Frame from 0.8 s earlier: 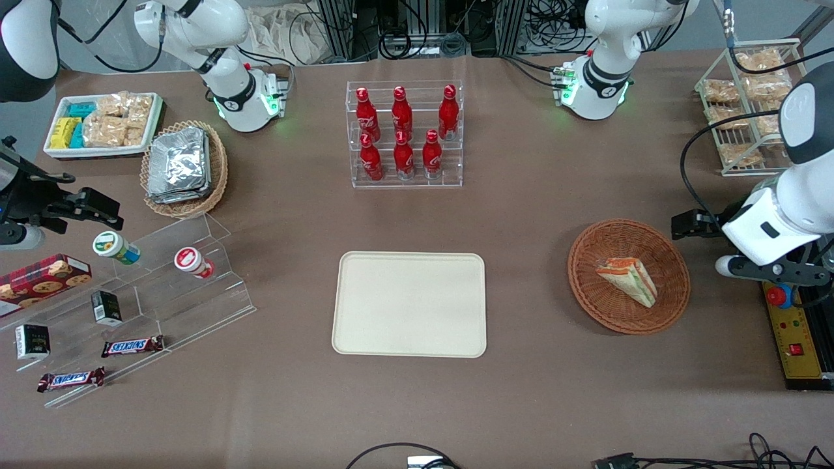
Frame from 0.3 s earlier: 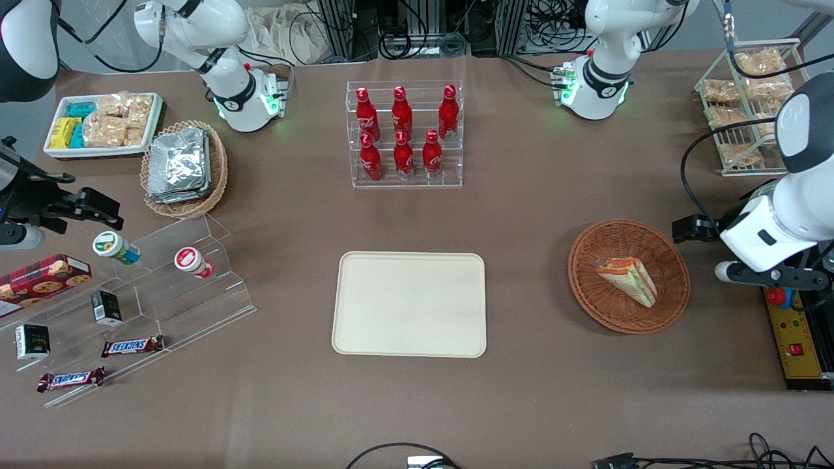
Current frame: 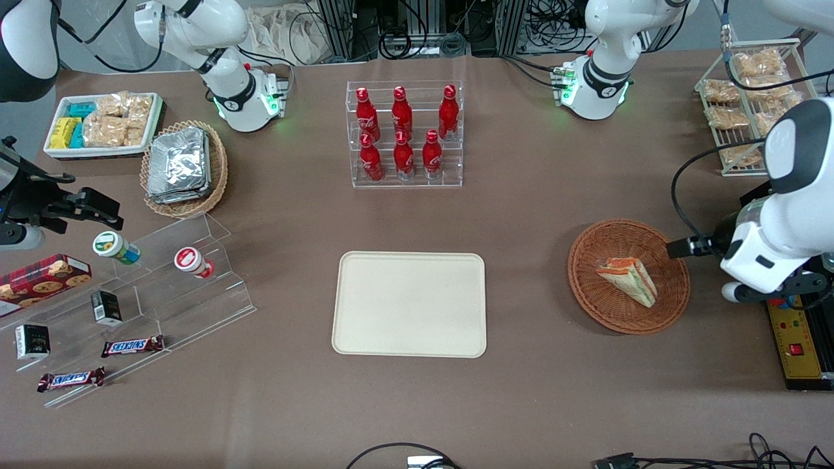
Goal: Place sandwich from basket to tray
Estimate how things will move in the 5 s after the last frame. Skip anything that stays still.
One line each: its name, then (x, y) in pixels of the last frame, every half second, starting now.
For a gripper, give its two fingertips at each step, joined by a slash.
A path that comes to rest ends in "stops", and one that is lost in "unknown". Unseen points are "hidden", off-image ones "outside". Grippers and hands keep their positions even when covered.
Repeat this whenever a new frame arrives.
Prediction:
wrapped triangular sandwich: (629, 280) (629, 280) (629, 280) (629, 280) (633, 290) (600, 284) hidden hidden (455, 300) stops
gripper: (672, 254)/(719, 244) (644, 291)/(672, 264) (627, 282)/(648, 254) (624, 285)/(644, 257) (630, 288)/(637, 278) (618, 279)/(623, 274) (479, 270)/(486, 269) (457, 287)/(464, 287) (449, 290)/(480, 290) (512, 250)/(555, 244) (575, 209)/(621, 202)

